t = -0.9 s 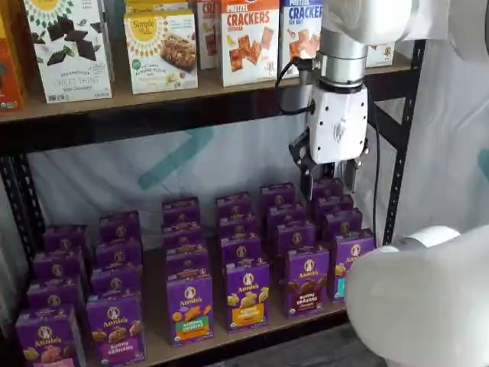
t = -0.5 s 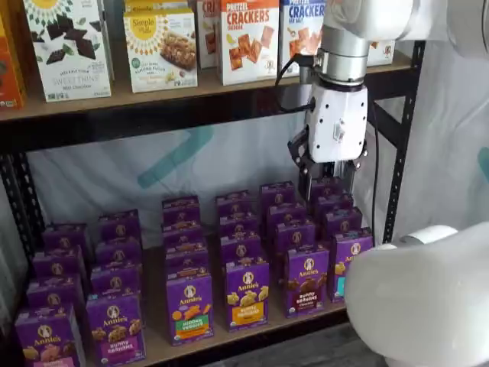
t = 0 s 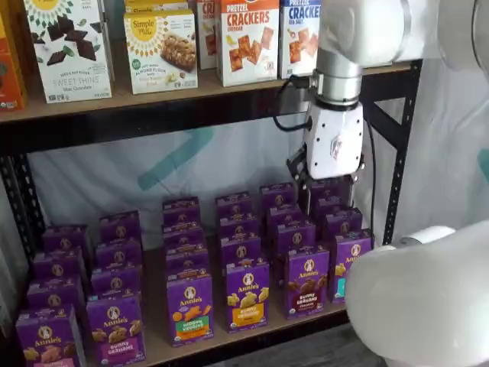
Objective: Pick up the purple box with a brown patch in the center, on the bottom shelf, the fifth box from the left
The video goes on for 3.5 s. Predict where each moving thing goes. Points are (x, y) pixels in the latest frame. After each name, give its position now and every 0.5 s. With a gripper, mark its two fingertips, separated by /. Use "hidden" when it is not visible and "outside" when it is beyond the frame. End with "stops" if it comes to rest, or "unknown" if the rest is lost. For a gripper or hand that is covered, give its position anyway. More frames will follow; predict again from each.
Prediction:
white robot gripper with black fingers: (306, 214)/(348, 206) (302, 239)/(344, 232) (298, 265)/(338, 257) (295, 284)/(335, 276) (293, 295)/(330, 287) (294, 296)/(330, 288) (291, 291)/(328, 283) (289, 284)/(326, 276)

